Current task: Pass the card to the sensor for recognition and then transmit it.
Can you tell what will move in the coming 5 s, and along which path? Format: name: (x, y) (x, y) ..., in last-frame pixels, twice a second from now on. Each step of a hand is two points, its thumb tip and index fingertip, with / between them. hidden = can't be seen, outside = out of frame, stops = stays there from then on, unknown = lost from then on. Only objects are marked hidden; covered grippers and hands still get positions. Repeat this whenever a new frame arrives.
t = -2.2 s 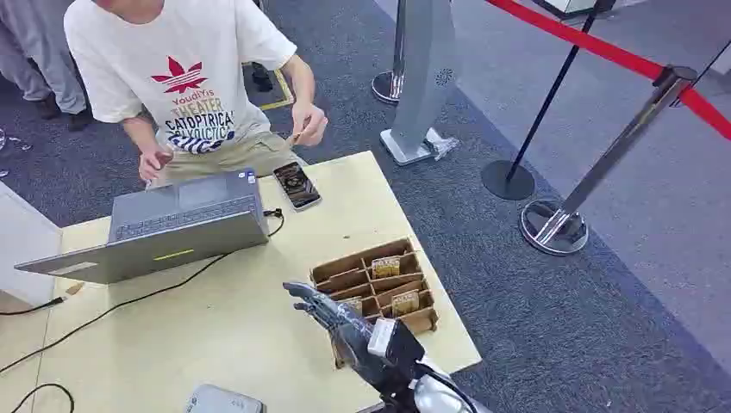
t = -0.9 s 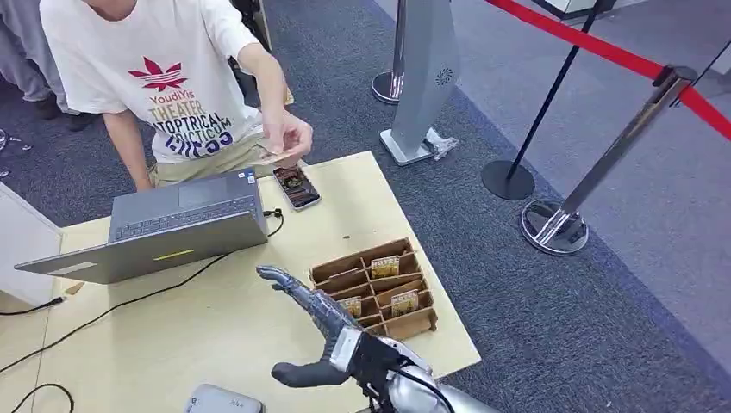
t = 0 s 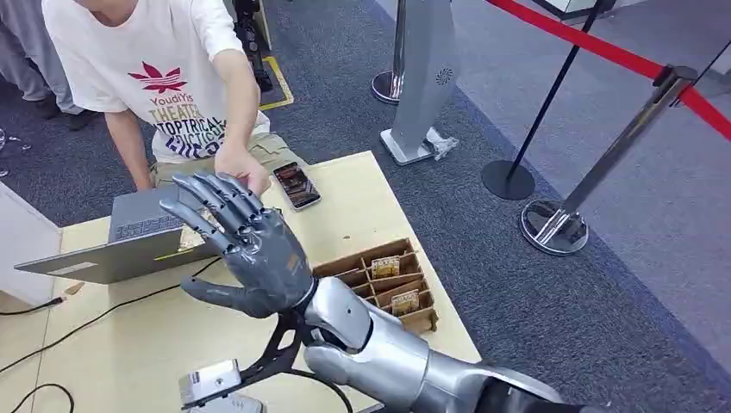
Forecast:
yellow printed card: (198, 232) (182, 248) (183, 242) (184, 235) (147, 329) (123, 400) hidden hidden hidden (236, 405) (237, 404)
robot hand: (183, 284)/(161, 203) (183, 266)/(139, 199) (177, 246)/(169, 233) (178, 243)/(183, 224) (136, 329)/(120, 314) (119, 406)/(94, 397) outside (153, 411)/(139, 407) (175, 409)/(164, 402) (211, 404)/(205, 393) (226, 400)/(222, 388)
human hand on the right: (219, 199)/(233, 208) (207, 208)/(220, 213) (220, 202)/(238, 208) (300, 184)/(310, 187) (328, 180)/(341, 180) (319, 184)/(332, 184) (334, 179)/(343, 180) stops

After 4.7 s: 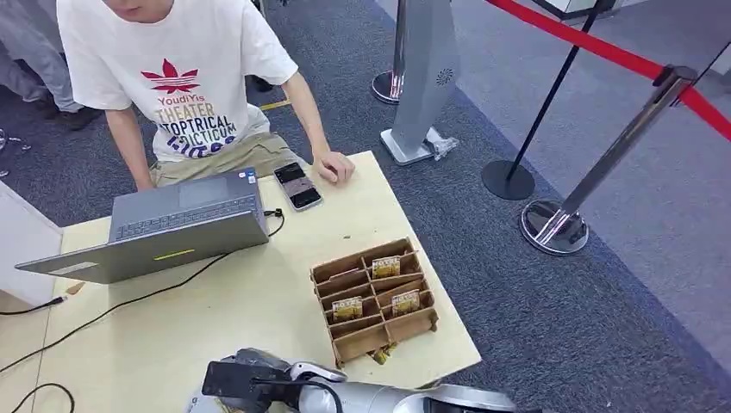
yellow printed card: (236, 405) (238, 404) (190, 333) (224, 261) (258, 189) (292, 116) (306, 136) (320, 155) (333, 175) (338, 189) (339, 196)
robot hand: (225, 402)/(222, 389) (226, 399)/(222, 388) (179, 322)/(175, 301) (215, 253)/(212, 231) (252, 184)/(250, 161) (288, 115)/(288, 91) (271, 153)/(279, 106) (254, 191)/(270, 121) (238, 228)/(260, 136) (293, 257)/(297, 221) (319, 277)/(314, 257)
human hand on the right: (333, 179)/(342, 181) (333, 179)/(342, 180) (209, 59)/(214, 75) (228, 81)/(228, 102) (248, 102)/(243, 129) (267, 123)/(258, 156) (289, 143)/(286, 165) (311, 163)/(314, 173) (332, 183)/(343, 181) (323, 177)/(339, 180) (323, 180)/(340, 181)

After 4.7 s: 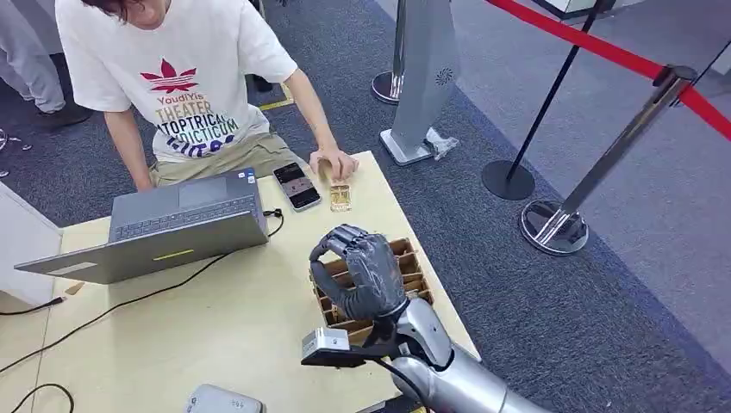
yellow printed card: (345, 280) (345, 280) (345, 280) (345, 280) (345, 280) (345, 280) (345, 280) (345, 280) (339, 281) (333, 282) (326, 284)
robot hand: (315, 268)/(312, 256) (322, 283)/(316, 258) (327, 294)/(320, 260) (328, 286)/(318, 258) (330, 285)/(319, 254) (333, 285)/(327, 256) (336, 284)/(335, 258) (337, 282)/(333, 259) (331, 283)/(328, 262) (323, 284)/(322, 266) (316, 285)/(316, 270)
human hand on the right: (319, 175)/(337, 179) (326, 183)/(343, 183) (333, 189)/(347, 186) (337, 184)/(347, 184) (335, 180)/(344, 177) (331, 182)/(343, 179) (327, 184)/(342, 181) stops

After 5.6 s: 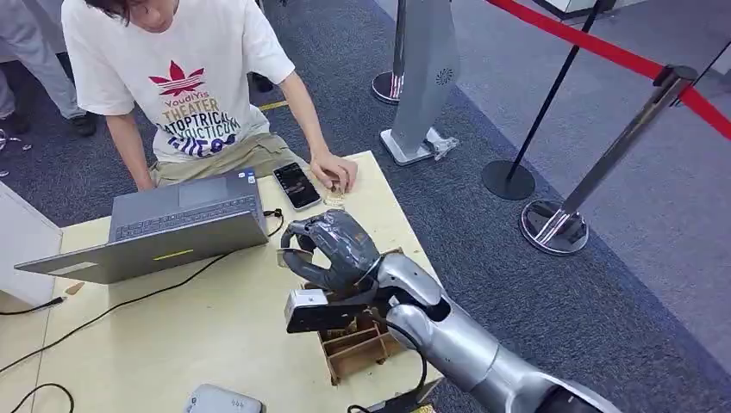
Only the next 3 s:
yellow printed card: (296, 258) (259, 219) (232, 148) (253, 149) (302, 156) (348, 189) (347, 194)
robot hand: (286, 257)/(283, 245) (252, 217)/(251, 205) (224, 151)/(222, 138) (233, 176)/(232, 136) (230, 218)/(233, 129) (230, 271)/(237, 167) (250, 334)/(256, 229)
human hand on the left: (157, 187)/(152, 199) (157, 184)/(152, 199) (157, 186)/(152, 199) (157, 186)/(152, 199) (167, 176)/(160, 186) (186, 164)/(177, 173) (195, 171)/(190, 189)
human hand on the right: (331, 186)/(344, 189) (288, 155)/(304, 159) (242, 145)/(255, 167) (243, 141)/(259, 153) (291, 148)/(307, 154) (343, 178)/(354, 178) (346, 181)/(356, 183)

